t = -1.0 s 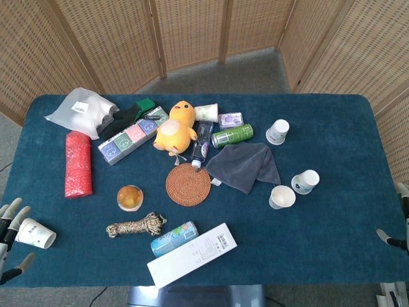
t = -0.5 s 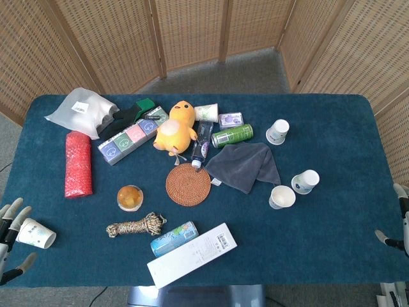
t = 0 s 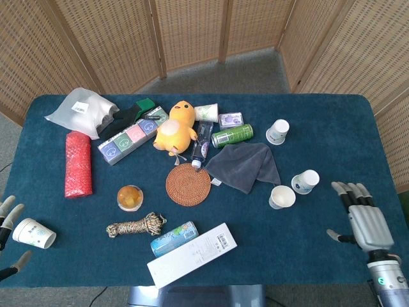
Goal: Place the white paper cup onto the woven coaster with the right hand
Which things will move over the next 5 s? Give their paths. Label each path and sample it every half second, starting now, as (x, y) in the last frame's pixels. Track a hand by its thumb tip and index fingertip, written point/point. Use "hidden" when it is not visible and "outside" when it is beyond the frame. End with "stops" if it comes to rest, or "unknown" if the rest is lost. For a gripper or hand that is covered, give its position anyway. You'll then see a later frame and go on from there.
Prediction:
white paper cup: (282, 198) (282, 198) (282, 198) (282, 200) (280, 206) (275, 209) (252, 205) (211, 197) (190, 188) (183, 183) (182, 183)
right robot hand: (328, 231)/(333, 184) (281, 224)/(272, 181) (278, 225)/(268, 183) (281, 223)/(273, 186) (282, 220)/(274, 191) (279, 222)/(270, 194) (258, 216)/(246, 187) (219, 208)/(206, 179) (197, 199)/(185, 169) (190, 193)/(179, 165) (187, 194)/(176, 165)

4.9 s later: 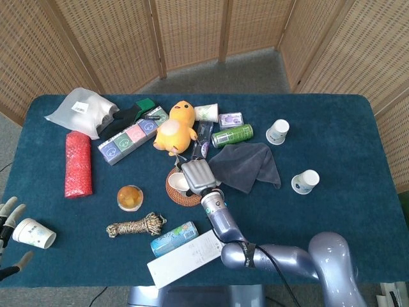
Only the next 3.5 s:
left robot hand: (31, 253)/(24, 205) (30, 251)/(22, 205) (31, 251)/(23, 205) (32, 254)/(26, 206) (36, 255)/(33, 207) (42, 255)/(40, 208) (44, 255)/(43, 209) (37, 246)/(34, 201)
right robot hand: (187, 194)/(176, 166) (190, 190)/(176, 161) (185, 191)/(174, 149) (210, 184)/(203, 138) (254, 179)/(255, 132) (311, 197)/(313, 152) (339, 214)/(348, 169) (351, 224)/(361, 179)

